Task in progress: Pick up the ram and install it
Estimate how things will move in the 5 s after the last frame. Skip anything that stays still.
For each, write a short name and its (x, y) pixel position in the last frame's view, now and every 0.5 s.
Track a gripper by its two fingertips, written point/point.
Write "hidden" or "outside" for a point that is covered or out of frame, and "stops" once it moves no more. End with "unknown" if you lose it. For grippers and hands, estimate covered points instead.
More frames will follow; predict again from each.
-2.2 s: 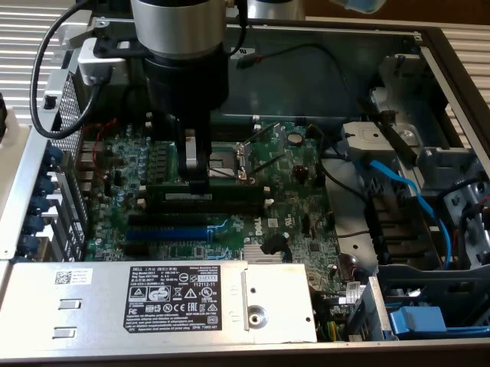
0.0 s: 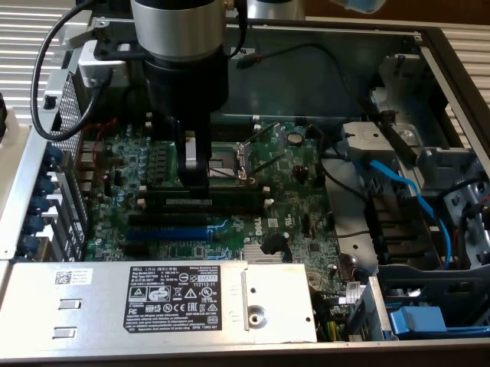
gripper: (202, 186)/(201, 197) (202, 186)/(201, 197) (202, 186)/(201, 197) (202, 185)/(201, 196) (202, 183)/(201, 193) (202, 180)/(201, 191) (202, 179)/(201, 190) (202, 179)/(201, 190) (202, 179)/(201, 190) (201, 184)/(201, 185) (201, 184)/(201, 184)

